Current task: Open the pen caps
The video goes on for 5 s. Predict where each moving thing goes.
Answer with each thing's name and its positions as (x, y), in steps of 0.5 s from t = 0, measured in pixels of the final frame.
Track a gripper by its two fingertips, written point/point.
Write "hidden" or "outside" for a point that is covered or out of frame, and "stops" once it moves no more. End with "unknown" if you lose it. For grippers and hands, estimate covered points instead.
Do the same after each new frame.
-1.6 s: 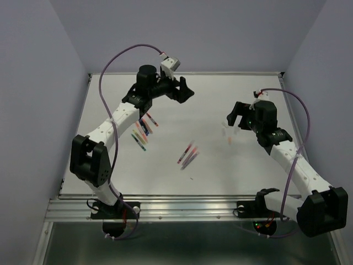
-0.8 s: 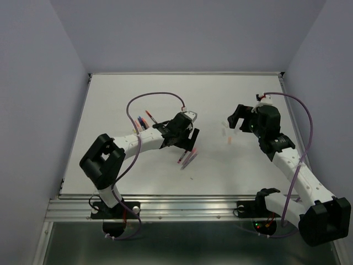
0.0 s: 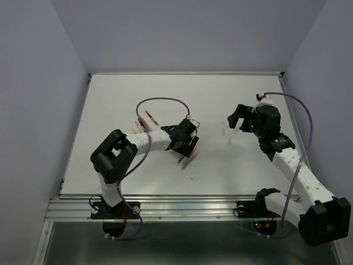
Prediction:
red pen: (184, 154) (184, 153) (185, 140) (195, 121) (194, 120) (193, 119) (188, 134) (178, 143) (165, 139) (156, 136) (152, 134)
clear pen cap: hidden hidden hidden (202, 105) (199, 105) (197, 104) (205, 90) hidden hidden hidden hidden
robot's left gripper: (176, 147)/(188, 154) (186, 151)/(186, 151) (186, 138)/(186, 138) (197, 119)/(197, 119) (195, 119)/(195, 119) (195, 118)/(195, 118) (192, 122)/(192, 122) (180, 144)/(180, 144) (163, 132)/(163, 132) (156, 133)/(156, 133) (150, 133)/(150, 133)
robot's right gripper: (229, 117)/(247, 119) (229, 117)/(247, 119) (221, 115)/(236, 115) (205, 114)/(215, 111) (196, 108)/(205, 103) (194, 103)/(195, 103) (194, 101)/(195, 101) (216, 79)/(217, 80) (217, 124)/(218, 124) (219, 132)/(221, 132) (216, 133)/(224, 132)

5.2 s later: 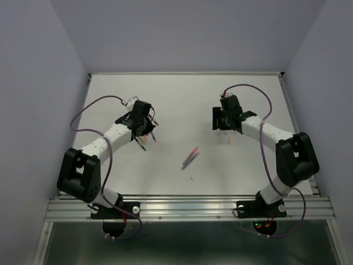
red pen: (151, 131) (150, 123) (149, 123) (153, 123) stops
pink highlighter: (190, 156) (190, 156) (190, 156) (190, 156) (190, 156) (190, 156) (190, 156) (190, 156) (190, 156) (188, 154) (188, 147)
robot's left gripper: (150, 128)/(150, 128) (148, 120)/(148, 120) (147, 122)/(149, 121) (145, 123)/(151, 120) (148, 119)/(163, 113) (174, 142)/(190, 146) (176, 146)/(191, 152) (177, 147)/(192, 154) (177, 150)/(191, 157) (182, 152)/(189, 155) (186, 152)/(186, 152)
robot's right gripper: (214, 126)/(225, 125) (215, 108)/(233, 109) (217, 109)/(236, 110) (217, 109)/(236, 110) (219, 112)/(237, 114) (219, 116)/(237, 116) stops

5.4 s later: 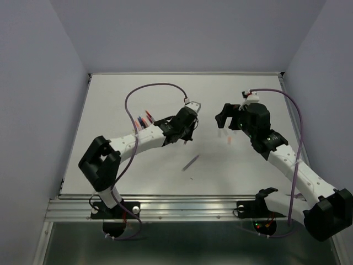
pink highlighter: (190, 134) (193, 132) (197, 129) (200, 127) (200, 127) (196, 126) (195, 140) (191, 155) (159, 143) (136, 139) (129, 146)
pink cap: hidden hidden hidden (203, 118) (203, 118) (199, 116) (208, 98) (230, 75) hidden hidden (216, 132)
robot's left gripper: (190, 134)/(190, 134) (198, 128)/(198, 128) (200, 127)/(200, 127) (201, 126)/(201, 126) (201, 126)/(201, 126) (197, 128)/(197, 128) (196, 145)/(196, 145) (192, 154)/(192, 154) (159, 131)/(159, 131) (132, 138)/(132, 138) (128, 146)/(128, 146)
robot's right gripper: (216, 116)/(234, 115) (201, 113)/(212, 109) (198, 112)/(204, 112) (198, 112)/(202, 112) (200, 111)/(201, 111) (198, 109)/(199, 109) (212, 87)/(213, 88) (231, 70)/(232, 70) (210, 115)/(212, 115) (214, 128)/(216, 128) (213, 128)/(219, 127)

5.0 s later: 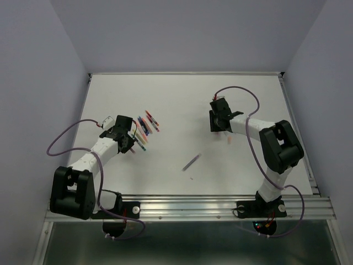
purple highlighter: (191, 163) (191, 163) (191, 163) (191, 163) (191, 163) (191, 163) (191, 162) (191, 158) (194, 146) (198, 137) (198, 138)
pale purple cap: (198, 156) (198, 156) (198, 156) (198, 156) hidden hidden hidden hidden hidden (202, 128) (202, 128)
robot's left gripper: (128, 146)/(128, 146) (130, 147)/(131, 146) (125, 149)/(136, 138) (152, 136)/(168, 132) (181, 149)/(196, 155) (184, 157)/(198, 165) (187, 159)/(192, 162) (190, 162)/(190, 162) (194, 144)/(194, 144) (197, 141)/(197, 141) (199, 137)/(199, 137)
robot's right gripper: (213, 128)/(219, 127) (208, 121)/(220, 120) (208, 113)/(224, 113) (216, 109)/(234, 112) (227, 107)/(245, 114) (230, 110)/(247, 117) (231, 110)/(249, 117) (233, 109)/(251, 116) (219, 115)/(236, 119) (204, 122)/(214, 120) (201, 123)/(206, 122)

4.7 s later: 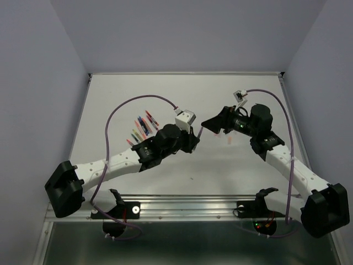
purple highlighter: (198, 139) (199, 137) (199, 137) (199, 137) (197, 145) (190, 160) (177, 149) (162, 136) (160, 138) (158, 139) (155, 140)
pale purple cap: (201, 129) (202, 128) (202, 127) (203, 127) (207, 116) (216, 95) hidden hidden hidden hidden (211, 139)
robot's left gripper: (198, 139)/(198, 139) (199, 137)/(199, 137) (200, 137)/(200, 137) (201, 135)/(201, 135) (200, 136)/(200, 136) (189, 168)/(189, 168) (174, 144)/(174, 144) (161, 137)/(161, 137) (160, 138)/(160, 138) (159, 140)/(159, 140) (156, 140)/(156, 140)
robot's right gripper: (201, 123)/(209, 121) (200, 122)/(205, 121) (200, 123)/(202, 122) (199, 124)/(200, 124) (199, 121)/(200, 121) (225, 82)/(226, 82) (218, 111)/(220, 111) (214, 132)/(217, 132) (215, 135)/(218, 135) (213, 137)/(218, 136) (210, 125)/(228, 124)

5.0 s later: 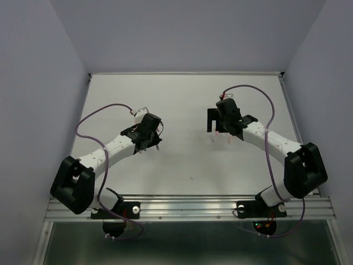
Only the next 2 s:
robot's left gripper: (156, 140)/(156, 140) (154, 139)/(155, 139) (155, 140)/(158, 140) (151, 141)/(160, 141) (126, 122)/(143, 112)
robot's right gripper: (209, 127)/(228, 126) (212, 121)/(231, 122) (213, 121)/(231, 121) (213, 121)/(231, 121) (226, 114)/(245, 119)

